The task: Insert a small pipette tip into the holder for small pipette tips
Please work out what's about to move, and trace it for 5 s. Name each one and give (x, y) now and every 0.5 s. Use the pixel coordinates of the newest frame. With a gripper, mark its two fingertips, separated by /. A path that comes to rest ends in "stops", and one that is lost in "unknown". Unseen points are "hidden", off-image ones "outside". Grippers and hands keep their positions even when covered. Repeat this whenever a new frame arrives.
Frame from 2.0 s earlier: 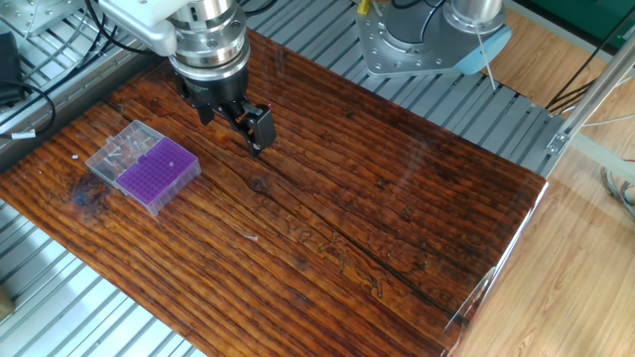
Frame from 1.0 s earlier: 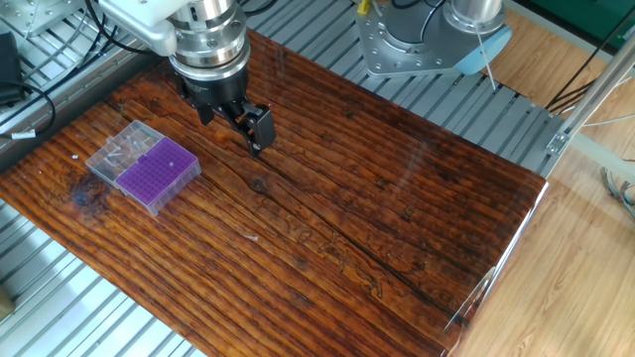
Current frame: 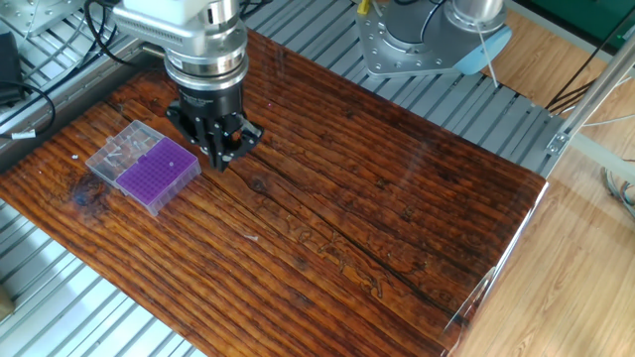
gripper: (222, 163)/(221, 163) (227, 168)/(226, 168) (238, 174)/(237, 174) (249, 178)/(249, 178) (258, 181)/(257, 181) (260, 168)/(260, 168) (271, 159)/(270, 159) (278, 160)/(277, 160) (258, 128)/(257, 128) (253, 167)/(238, 171) (258, 216)/(250, 218)

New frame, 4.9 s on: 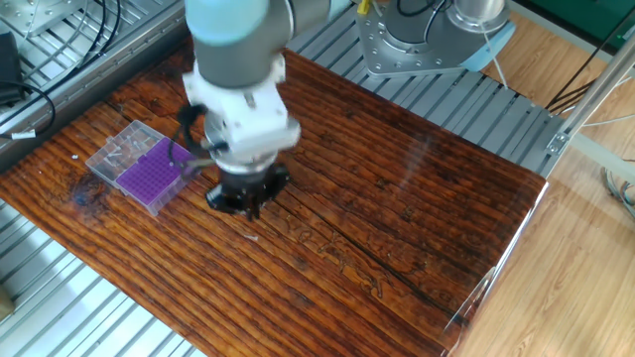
gripper: (256, 211)/(248, 213) (275, 223)/(269, 226) (267, 238)/(261, 241) (258, 235)/(252, 241) (260, 235)/(250, 247) (265, 227)/(258, 239) (265, 236)/(257, 251) (260, 235)/(254, 250) (261, 233)/(255, 247) stops

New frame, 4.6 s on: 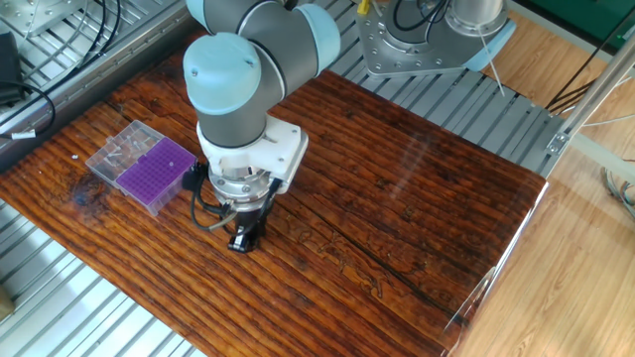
gripper: (261, 234)/(255, 247) (264, 233)/(258, 246) (266, 233)/(261, 245) (265, 235)/(260, 246) (263, 236)/(258, 246) (262, 239)/(260, 244) (263, 236)/(262, 239) (268, 229)/(267, 230) (269, 218)/(269, 218) (261, 216)/(260, 216) (281, 206)/(271, 214)

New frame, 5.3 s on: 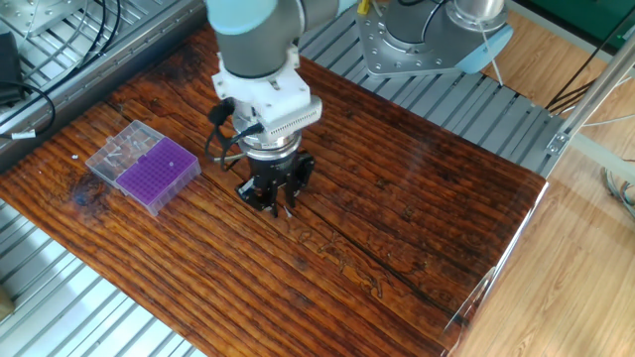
gripper: (293, 204)/(275, 214) (300, 210)/(285, 215) (298, 216)/(284, 220) (299, 217)/(285, 221) (300, 216)/(287, 220) (301, 216)/(288, 219) (301, 215)/(289, 218) (301, 215)/(289, 218) (301, 210)/(290, 213) (299, 213)/(287, 217) (297, 217)/(286, 222)

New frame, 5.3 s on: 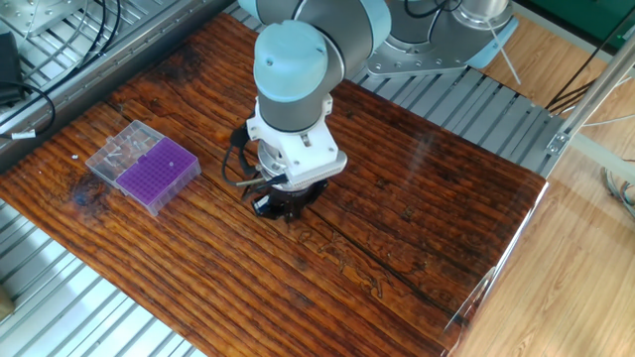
gripper: (297, 215)/(286, 220) (300, 212)/(289, 217) (300, 213)/(289, 218) (298, 216)/(287, 221) (300, 215)/(289, 220) (299, 214)/(289, 219) (298, 214)/(288, 219) (296, 215)/(289, 218) (295, 215)/(293, 217) (295, 212)/(293, 213) (283, 213)/(282, 213)

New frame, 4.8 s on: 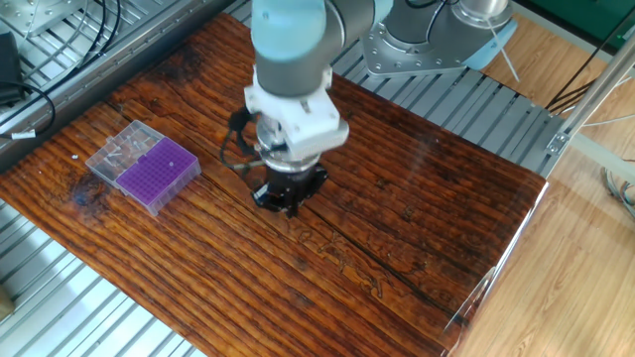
gripper: (293, 213)/(291, 213) (270, 207)/(269, 208) (216, 184)/(215, 185) (184, 180)/(183, 180) (173, 182)/(172, 182) (171, 176)/(171, 176) (169, 178)/(168, 178) (175, 169)/(175, 169) (165, 151)/(165, 151) (159, 141)/(158, 141) (151, 137)/(151, 137)

